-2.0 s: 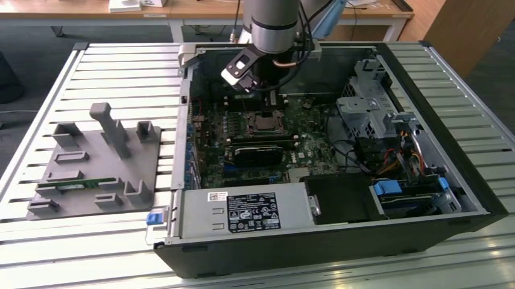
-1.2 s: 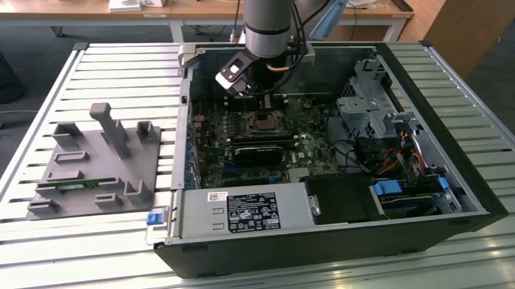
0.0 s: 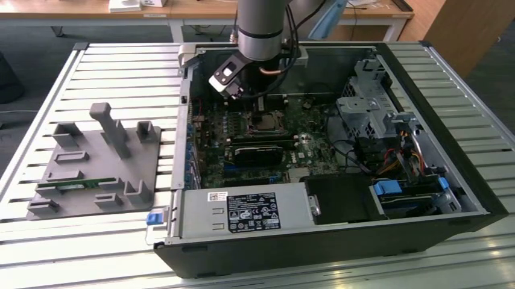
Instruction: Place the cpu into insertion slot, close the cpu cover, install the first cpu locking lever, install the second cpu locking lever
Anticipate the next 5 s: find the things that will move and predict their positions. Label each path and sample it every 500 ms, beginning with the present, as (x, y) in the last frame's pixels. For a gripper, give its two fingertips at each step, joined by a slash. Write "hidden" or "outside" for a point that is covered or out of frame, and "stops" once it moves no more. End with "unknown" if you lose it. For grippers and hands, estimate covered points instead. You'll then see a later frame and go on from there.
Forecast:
gripper: (256, 125)/(256, 125) (255, 127)/(255, 127) (255, 127)/(255, 127) (255, 125)/(255, 124) (257, 124)/(257, 124) (260, 124)/(260, 123) (263, 123)/(263, 123) stops

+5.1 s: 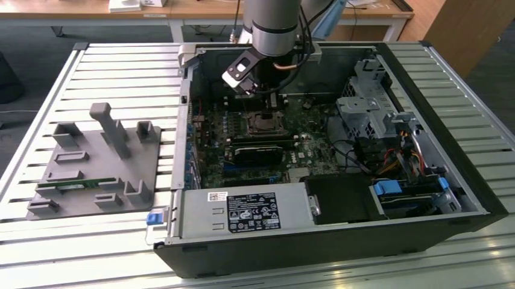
gripper: (266, 122)/(266, 122) (266, 121)/(266, 121) (266, 119)/(266, 119) (267, 117)/(266, 117) (267, 115)/(267, 115) (267, 114)/(267, 113) (267, 111)/(267, 111) stops

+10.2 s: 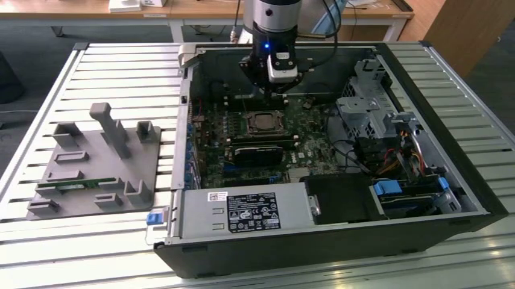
gripper: (268, 107)/(267, 107) (267, 107)/(267, 107) (267, 107)/(267, 107) (267, 107)/(267, 107) (267, 107)/(267, 107) (267, 107)/(267, 107) (266, 105)/(266, 105) (265, 105)/(265, 105) (260, 105)/(260, 105) (255, 106)/(255, 106) (249, 106)/(249, 106)

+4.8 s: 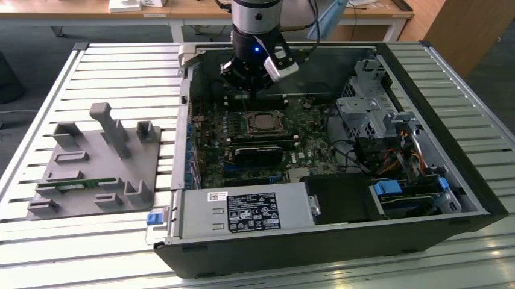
metal cpu locking lever: (245, 104) (245, 104) (245, 104) (245, 104) (245, 104) (245, 104) (246, 104) (247, 103) (248, 103) (256, 104) (260, 106)
gripper: (251, 106)/(251, 106) (246, 106)/(246, 106) (242, 106)/(242, 106) (238, 106)/(238, 106) (236, 106)/(236, 106) (236, 104)/(236, 104) (236, 102)/(235, 102) (238, 101)/(237, 101) (244, 100)/(244, 100) (252, 100)/(252, 100) (253, 100)/(253, 100)

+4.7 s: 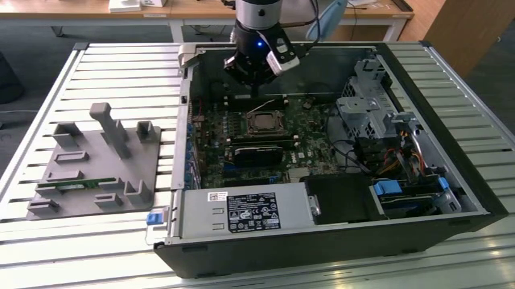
gripper: (253, 100)/(253, 100) (253, 99)/(253, 99) (253, 98)/(253, 98) (253, 100)/(253, 100) (253, 102)/(252, 102) (254, 103)/(254, 103) (256, 104)/(256, 104) (257, 106)/(257, 106) (259, 106)/(259, 106) stops

